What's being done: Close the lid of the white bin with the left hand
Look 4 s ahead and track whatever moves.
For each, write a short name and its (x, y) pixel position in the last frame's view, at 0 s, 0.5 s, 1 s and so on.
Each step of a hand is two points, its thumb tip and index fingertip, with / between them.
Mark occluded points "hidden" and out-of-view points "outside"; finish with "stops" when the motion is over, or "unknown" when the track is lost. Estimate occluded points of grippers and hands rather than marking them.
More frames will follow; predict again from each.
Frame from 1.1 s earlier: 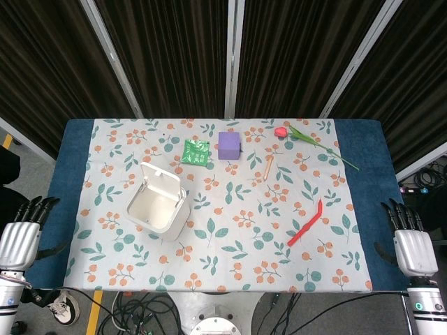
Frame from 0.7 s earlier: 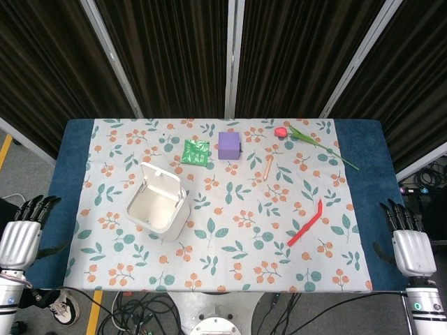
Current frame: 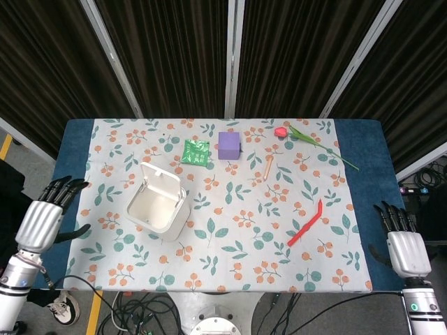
white bin lid: (161, 181) (161, 181) (161, 181) (161, 181) (158, 188) (156, 197) (155, 203) stops
left robot hand: (90, 225)/(89, 183) (117, 195)/(133, 169) (145, 192)/(168, 171) (154, 191)/(178, 173) (145, 198)/(167, 185) (137, 211)/(158, 199) (134, 216)/(154, 204) (135, 218)/(155, 207) (110, 204)/(128, 187)

